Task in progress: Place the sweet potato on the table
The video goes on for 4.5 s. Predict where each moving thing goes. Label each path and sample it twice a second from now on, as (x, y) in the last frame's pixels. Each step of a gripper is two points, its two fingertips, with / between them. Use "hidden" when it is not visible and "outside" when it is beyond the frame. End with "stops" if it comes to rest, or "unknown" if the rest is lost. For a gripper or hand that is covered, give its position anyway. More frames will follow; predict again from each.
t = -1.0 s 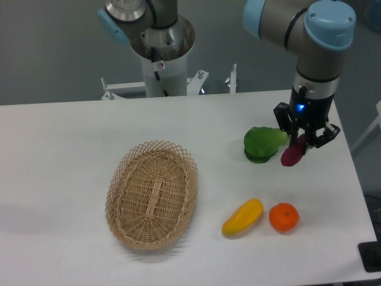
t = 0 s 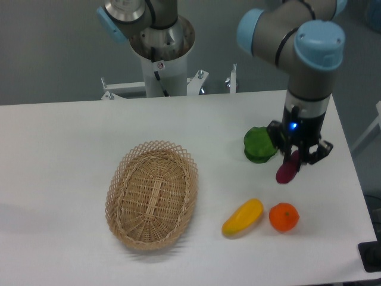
purple sweet potato: (289, 167) (284, 196) (294, 188) (295, 183) (292, 181) stops
gripper: (297, 168)/(287, 164) (290, 203)/(280, 200) (303, 186)/(295, 180) (311, 182)/(303, 176) (299, 182)/(292, 176) (298, 183)/(284, 173) (313, 186)/(285, 171) (347, 182)/(311, 170) (370, 143)/(331, 129) (375, 122)/(344, 102)

